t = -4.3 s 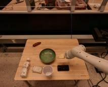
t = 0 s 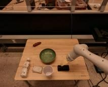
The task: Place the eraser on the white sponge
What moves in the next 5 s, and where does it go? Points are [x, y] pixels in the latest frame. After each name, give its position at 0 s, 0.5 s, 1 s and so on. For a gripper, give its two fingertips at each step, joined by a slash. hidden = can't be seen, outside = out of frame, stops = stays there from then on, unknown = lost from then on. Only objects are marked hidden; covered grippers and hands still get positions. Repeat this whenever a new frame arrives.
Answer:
robot's right gripper: [67, 59]/[61, 65] [66, 59]/[61, 67] [64, 60]/[62, 70] [62, 62]/[59, 72] [62, 63]/[60, 70] [61, 62]/[59, 68] [60, 60]/[58, 70] [61, 61]/[60, 72] [62, 63]/[61, 74] [63, 65]/[62, 73] [62, 66]/[62, 71]

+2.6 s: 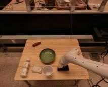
black rectangular eraser: [63, 68] [63, 68] [63, 68] [62, 67] [62, 67] [62, 67] [62, 67] [61, 66] [59, 66] [58, 66] [57, 65]
robot's right gripper: [60, 61]/[58, 68] [60, 60]/[58, 71] [61, 62]/[61, 73] [62, 63]/[62, 74] [63, 66]/[62, 72] [62, 66]/[62, 71] [61, 64]/[60, 69] [61, 64]/[61, 69] [60, 61]/[59, 66] [61, 60]/[61, 65] [61, 60]/[60, 65]

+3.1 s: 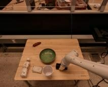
black rectangular eraser: [62, 67] [60, 66] [59, 66] [58, 66] [56, 65] [55, 65] [54, 64] [52, 64] [51, 64] [50, 63] [48, 63]
robot's right gripper: [61, 64]/[60, 69] [62, 64]/[61, 69] [60, 61]/[59, 66] [62, 60]/[61, 65] [61, 60]/[60, 65] [56, 59]/[55, 63] [55, 58]/[54, 63] [53, 58]/[53, 64] [53, 58]/[53, 63] [48, 58]/[48, 63] [47, 60]/[47, 65]

